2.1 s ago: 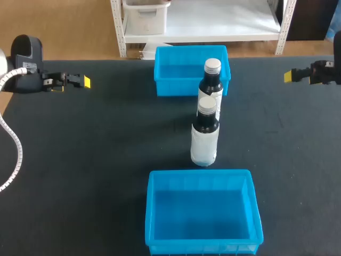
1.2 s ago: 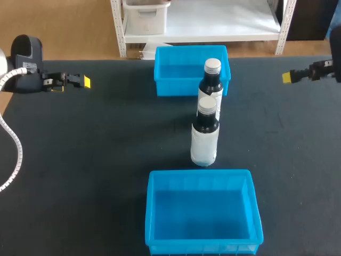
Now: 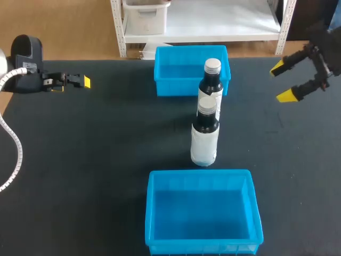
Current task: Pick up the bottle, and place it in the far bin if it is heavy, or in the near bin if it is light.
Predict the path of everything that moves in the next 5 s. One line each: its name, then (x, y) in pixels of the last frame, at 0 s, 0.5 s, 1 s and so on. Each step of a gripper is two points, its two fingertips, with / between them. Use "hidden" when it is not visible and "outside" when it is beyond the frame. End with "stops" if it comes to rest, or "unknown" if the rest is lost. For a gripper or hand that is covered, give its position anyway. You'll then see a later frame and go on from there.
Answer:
dark bottle with white label and cap: (205, 133) (205, 133) (205, 133) (205, 133) (205, 133) (205, 133) (205, 133) (205, 134) (206, 127) (207, 111) (209, 93)
robot's right gripper: (278, 98)/(272, 75) (247, 113)/(243, 90) (226, 120)/(224, 95) (213, 125)/(210, 101) (205, 129)/(202, 105) (200, 131)/(198, 106) (201, 129)/(200, 110) (201, 125)/(200, 113) (200, 121)/(199, 110) (201, 100)/(201, 88) (205, 81)/(203, 68)

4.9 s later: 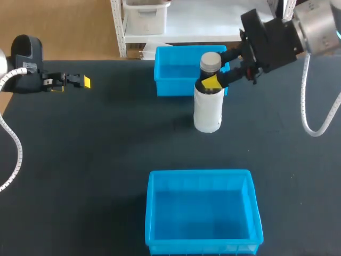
dark bottle with white label and cap: (209, 94) (212, 91) (202, 114) (193, 139) (183, 160) (182, 174) (180, 180) (179, 182) stops
robot's right gripper: (203, 83)/(202, 71) (206, 81)/(204, 68) (196, 104)/(193, 90) (187, 130)/(183, 115) (178, 153)/(173, 137) (176, 169)/(170, 153) (175, 176)/(169, 160) (175, 176)/(168, 161) (174, 178)/(168, 163) (179, 187)/(165, 156) (199, 172)/(189, 143)

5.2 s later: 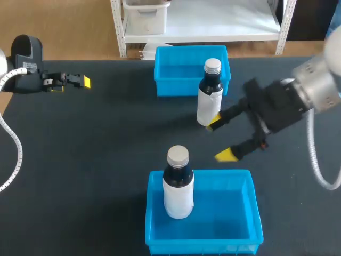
dark bottle with white label and cap: (210, 94) (210, 94) (210, 94) (210, 94) (210, 94) (210, 94) (210, 94) (210, 94) (212, 83) (215, 68) (220, 48)
robot's right gripper: (217, 156)/(210, 128) (251, 110)/(248, 84) (247, 89)/(244, 67) (227, 86)/(223, 65) (213, 88)/(210, 68) (210, 89)/(207, 69) (208, 83)/(207, 74) (207, 83)/(205, 74) (208, 76)/(205, 66) (212, 56)/(210, 47) (217, 34)/(214, 24)

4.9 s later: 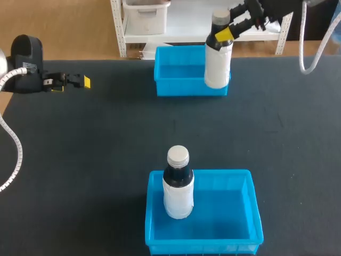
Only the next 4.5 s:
dark bottle with white label and cap: (218, 51) (224, 38) (213, 32) (197, 33) (188, 38) (183, 44) (179, 50) (176, 55) stops
robot's right gripper: (216, 38)/(213, 28) (221, 25)/(219, 16) (212, 17)/(211, 7) (193, 21)/(191, 12) (184, 26)/(184, 17) (176, 34)/(176, 25) (171, 41)/(172, 32) (171, 44)/(172, 36) (171, 46)/(172, 37) (177, 48)/(181, 31)

